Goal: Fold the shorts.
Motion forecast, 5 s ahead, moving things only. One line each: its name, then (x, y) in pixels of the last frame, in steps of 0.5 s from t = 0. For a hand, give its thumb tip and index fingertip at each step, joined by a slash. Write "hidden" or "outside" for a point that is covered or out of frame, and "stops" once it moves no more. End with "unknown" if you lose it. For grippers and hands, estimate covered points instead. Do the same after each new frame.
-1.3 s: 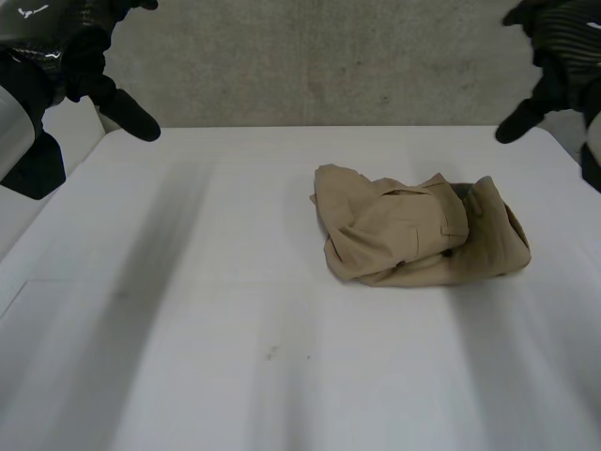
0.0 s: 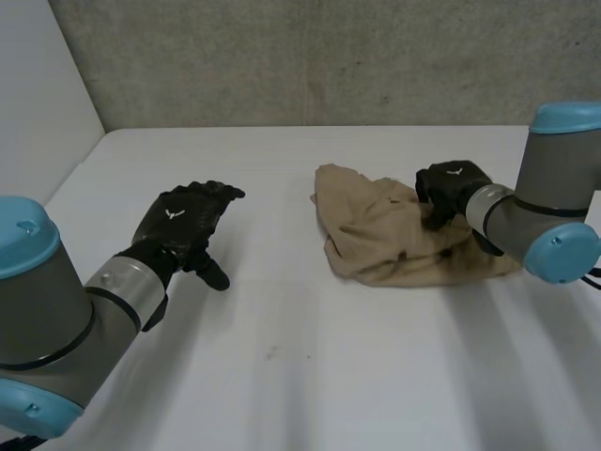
khaki shorts: (420, 231) (432, 249) (443, 270) (426, 250) (364, 259) (331, 282) (331, 288) (329, 292) (325, 77) (310, 161) (314, 277)
left robot hand: (223, 284)/(241, 195) (256, 255)/(274, 173) (284, 230)/(299, 154) (256, 182)/(269, 120) (203, 192)/(219, 133) (179, 231)/(200, 169) (178, 253)/(202, 191) (171, 261)/(195, 200) outside (202, 242)/(215, 195) (183, 361)/(204, 323)
right robot hand: (429, 224)/(423, 198) (426, 216)/(408, 186) (424, 219)/(396, 186) (440, 208)/(414, 177) (441, 221)/(422, 194) (428, 243)/(411, 211) (418, 245)/(395, 200) (399, 259)/(383, 218) outside (405, 220)/(393, 196) (428, 336)/(408, 314)

